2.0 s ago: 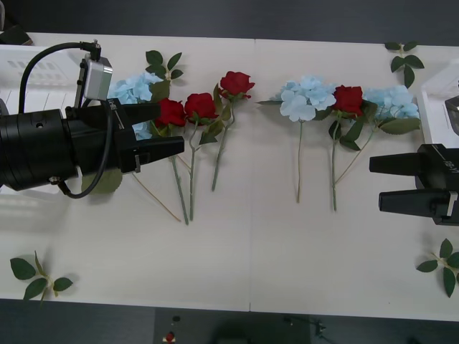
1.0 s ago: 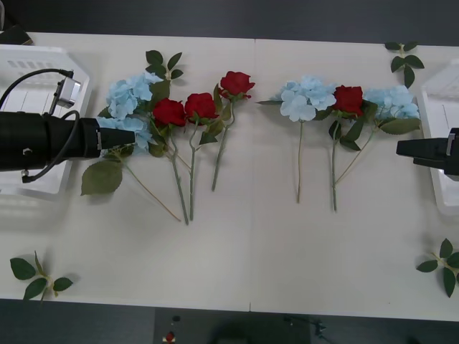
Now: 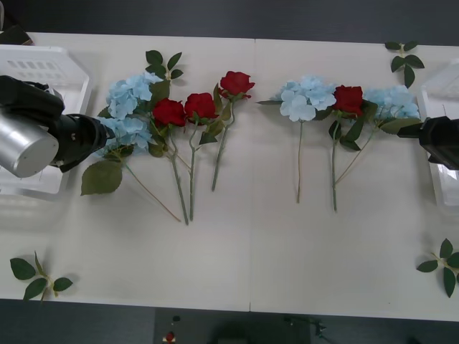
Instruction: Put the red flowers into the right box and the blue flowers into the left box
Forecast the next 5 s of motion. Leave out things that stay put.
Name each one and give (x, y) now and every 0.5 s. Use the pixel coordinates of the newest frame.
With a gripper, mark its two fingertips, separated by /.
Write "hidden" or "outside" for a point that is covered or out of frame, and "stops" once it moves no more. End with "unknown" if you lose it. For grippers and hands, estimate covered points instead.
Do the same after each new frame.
blue hydrangea: (125, 158) (125, 158) (125, 158) (125, 158) (125, 161) (77, 116) (29, 72) hidden hidden hidden hidden
blue hydrangea: (382, 122) (382, 122) (382, 122) (382, 122) (386, 126) (390, 104) (394, 82) (408, 105) (374, 125) (308, 143) (274, 149)
robot's left gripper: (110, 135)/(75, 154) (116, 157)/(81, 175) (138, 140)/(104, 155) (137, 159)/(108, 167) (128, 164)/(128, 164) (112, 146)/(112, 146) (20, 83)/(19, 83) outside outside (42, 80)/outside (127, 158)/(101, 130)
robot's right gripper: (402, 134)/(429, 156) (379, 134)/(410, 151) (360, 126)/(390, 143) (367, 136)/(396, 148) (377, 144)/(377, 144) (377, 143)/(377, 143) (385, 105)/(385, 105) (411, 116)/(411, 116) (385, 175)/(385, 175) (309, 177)/(309, 177) (257, 161)/(257, 161)

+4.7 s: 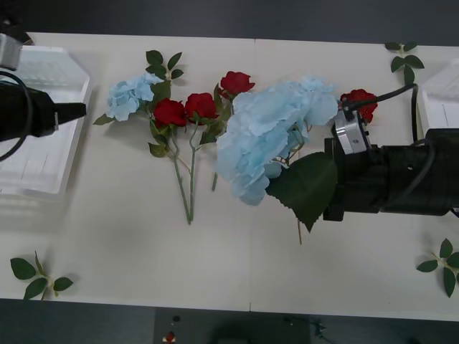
blue hydrangea: (281, 150) (270, 148) (259, 145) (247, 142) (246, 140) (242, 139) (218, 132) (135, 90) (25, 44) hidden hidden
robot's left gripper: (80, 107)/(42, 96) (149, 191)/(136, 148) (211, 228)/(201, 197) (270, 211)/(255, 183) (272, 189)/(266, 181) (270, 184)/(270, 184) (259, 182)/(259, 182) (171, 142)/(171, 141) (43, 85)/(43, 85) outside outside
robot's right gripper: (279, 174)/(279, 174) (249, 161)/(249, 161) (249, 161)/(249, 161) (249, 161)/(250, 161) (250, 161)/(250, 161) (251, 159)/(252, 158) (246, 174)/(256, 143) (245, 173)/(259, 136) (278, 142)/(295, 124) (338, 108)/(361, 115) (367, 120)/(396, 129)

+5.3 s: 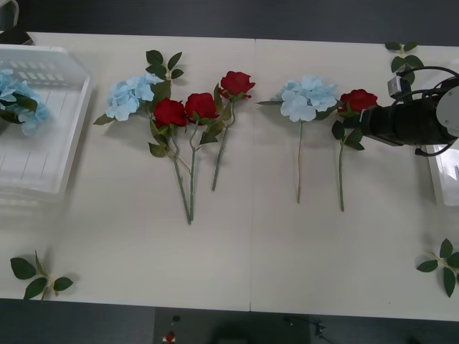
red rose: (349, 133) (349, 133) (350, 134) (350, 134) (361, 127) (402, 100) hidden (458, 125) stops
blue hydrangea: (141, 110) (141, 110) (141, 110) (141, 110) (141, 109) (140, 108) (144, 115) (122, 117) (122, 124) (137, 135) (152, 145)
red rose: (170, 145) (170, 145) (170, 145) (170, 145) (169, 144) (165, 143) (161, 154) (119, 176) (111, 189) (126, 195) (141, 202)
robot's left gripper: outside (131, 119)/(103, 123) (146, 131)/(115, 144) (162, 125)/(131, 141) (166, 116)/(135, 132) (152, 120)/(143, 123) (156, 129)/(156, 129) (121, 139)/(121, 139) (113, 130)/(109, 129) (132, 131)/(89, 128) (153, 170)/(112, 156)
robot's right gripper: (346, 124)/(374, 135) (328, 121)/(358, 132) (333, 127)/(361, 135) (349, 131)/(349, 131) (352, 128)/(353, 128) (424, 94)/(424, 94) outside outside outside (421, 104)/(458, 106) (351, 119)/(382, 121)

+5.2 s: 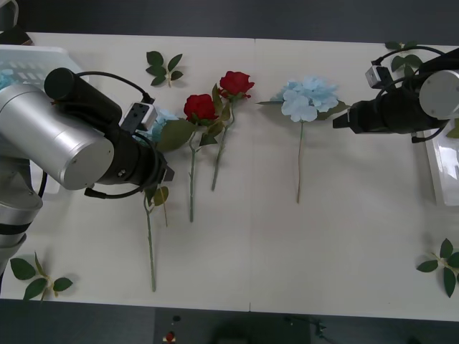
blue hydrangea: (158, 149) (158, 149) (159, 145) (154, 145) (147, 129) (95, 77) (25, 32) hidden (1, 147) hidden hidden
blue hydrangea: (305, 117) (305, 117) (305, 117) (306, 116) (306, 113) (317, 97) (345, 73) (373, 64) (375, 67) (327, 75) (277, 77)
robot's left gripper: (170, 175)/(130, 163) (172, 167)/(132, 160) (176, 140)/(139, 132) (161, 148)/(141, 143) (166, 129)/(164, 128) (119, 75)/(117, 74) outside outside outside (15, 116)/outside (154, 170)/(122, 147)
robot's right gripper: (335, 124)/(367, 125) (304, 127)/(337, 129) (287, 134)/(321, 139) (293, 130)/(309, 132) (301, 131)/(301, 131) (303, 108)/(303, 108) (344, 75)/(344, 75) (371, 82)/(371, 82) (360, 98)/(360, 98) (308, 114)/(308, 114) (260, 109)/(260, 108)

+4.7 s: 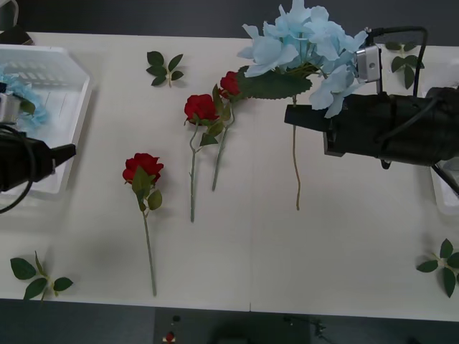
blue hydrangea: (300, 77) (263, 77) (250, 76) (250, 76) (250, 76) (250, 75) (246, 77) (213, 63) (99, 21) (2, 11) hidden
robot's left gripper: (71, 148)/(29, 138) (184, 178)/(157, 147) (199, 199)/(184, 164) (225, 199)/(218, 181) (249, 174)/(241, 154) (253, 141)/(251, 138) (256, 145)/(256, 145) (217, 133)/(217, 133) (94, 77)/(94, 77) outside outside
robot's right gripper: (284, 111)/(284, 111) (252, 112)/(252, 112) (239, 112)/(239, 112) (238, 112)/(238, 112) (238, 111)/(239, 111) (239, 109)/(239, 109) (239, 113)/(242, 108) (235, 121)/(246, 101) (238, 121)/(249, 101) (300, 132)/(303, 112) (358, 150)/(343, 123)

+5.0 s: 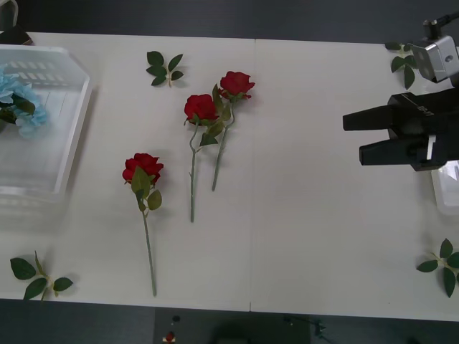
red rose: (144, 204) (144, 204) (144, 204) (144, 204) (143, 204) (139, 205) (132, 206) (131, 206) (132, 210) (144, 190) (167, 155)
robot's left gripper: outside outside (82, 116)/(60, 105) (158, 175)/(125, 162) (174, 187)/(140, 174) (164, 194)/(130, 185) (146, 187)/(110, 182) (139, 191)/(104, 187) (134, 194)/(130, 193) (149, 182)/(148, 182) (165, 142)/(165, 142)
robot's right gripper: (358, 150)/(343, 123) (373, 169)/(349, 136) stops

